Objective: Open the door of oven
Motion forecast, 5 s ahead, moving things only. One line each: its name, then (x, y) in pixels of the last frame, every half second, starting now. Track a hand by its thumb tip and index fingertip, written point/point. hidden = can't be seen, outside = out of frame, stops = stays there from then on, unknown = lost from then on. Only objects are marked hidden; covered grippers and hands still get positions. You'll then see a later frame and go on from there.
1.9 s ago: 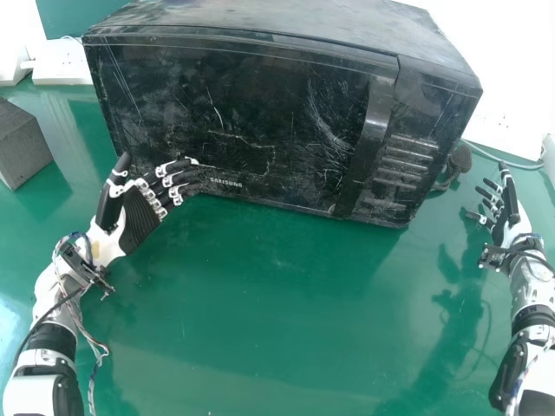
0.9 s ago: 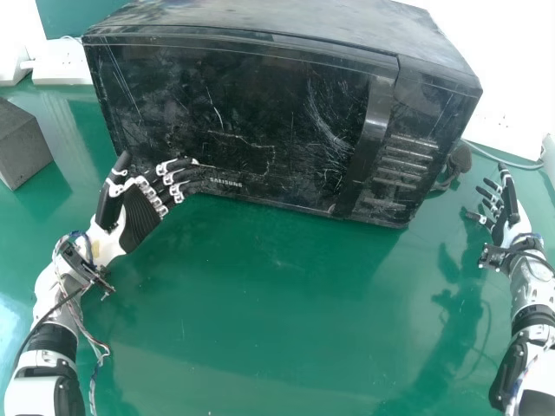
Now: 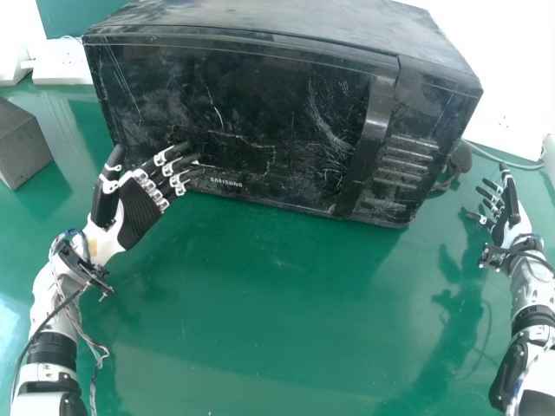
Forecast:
left robot hand: (120, 146)/(187, 145) (114, 144)/(186, 143) (111, 141)/(186, 139) (116, 130)/(191, 129) (122, 120)/(196, 120) (130, 114)/(205, 116) (139, 108)/(215, 113) (151, 114)/(226, 121) (158, 109)/(236, 115) (168, 99)/(245, 107) (195, 87)/(265, 99)

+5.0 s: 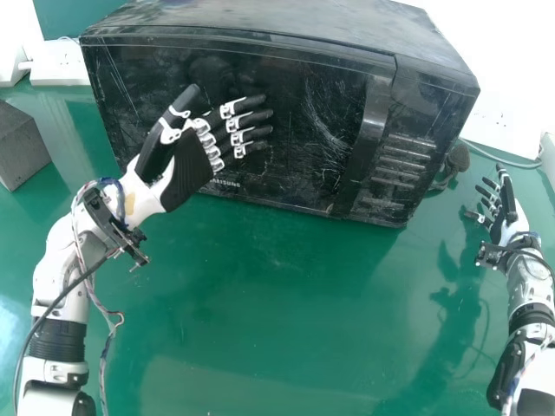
left robot hand: (195, 87)/(265, 99) (214, 100)/(277, 109) (232, 112)/(285, 120) (244, 107)/(290, 120) (263, 112)/(309, 127) (276, 111)/(320, 129) (274, 98)/(318, 135) (274, 97)/(323, 133) (282, 98)/(329, 134) (296, 97)/(335, 141) (308, 98)/(343, 145)

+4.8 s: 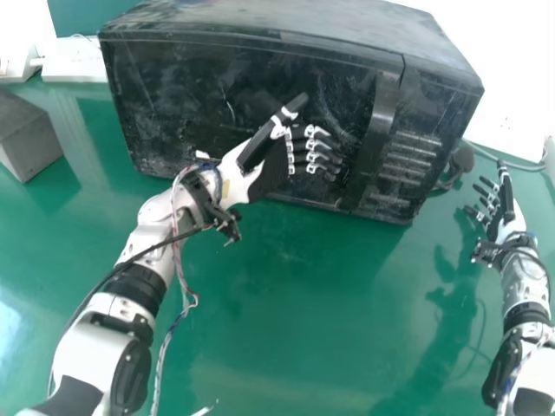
black microwave oven door: (250, 114) (250, 114) (248, 114) (240, 114) (239, 114) (239, 114) (238, 115) (236, 115) (234, 115) stops
left robot hand: (305, 96)/(339, 146) (312, 102)/(349, 143) (322, 109)/(361, 143) (348, 124)/(377, 154) (356, 128)/(381, 157) (364, 131)/(387, 160) (371, 135)/(392, 164) (369, 135)/(392, 165) (367, 135)/(391, 167) stops

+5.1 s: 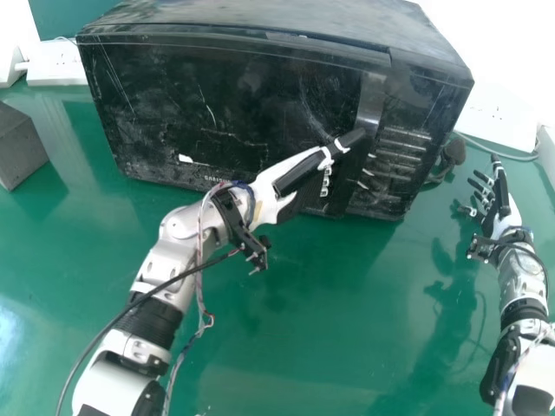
black microwave oven door: (232, 118) (231, 122) (229, 126) (228, 129) (225, 132) (223, 136) (220, 140) (213, 145) (210, 149) (207, 152) (201, 156)
left robot hand: (363, 132)/(390, 169) (361, 140)/(389, 178) (358, 147)/(387, 187) (351, 151)/(383, 197) (342, 158)/(375, 207) (333, 164)/(368, 217) (322, 170)/(358, 227) (304, 180)/(343, 240) (291, 189)/(327, 253) (270, 195)/(316, 276) (239, 208)/(301, 301)

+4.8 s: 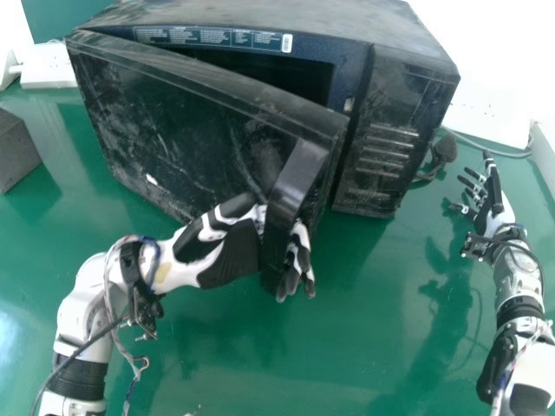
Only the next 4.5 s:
black microwave oven door: (205, 153) (195, 161) (183, 169) (169, 179) (155, 185) (147, 182) (123, 186) (117, 186) (101, 186) (69, 196)
left robot hand: (253, 198)/(311, 295) (217, 223)/(285, 311) (170, 249)/(248, 329) (108, 276)/(195, 348) (71, 278)/(155, 358) (52, 273)/(138, 342) (19, 281)/(96, 347) (18, 286)/(86, 339) (5, 269)/(53, 325) outside

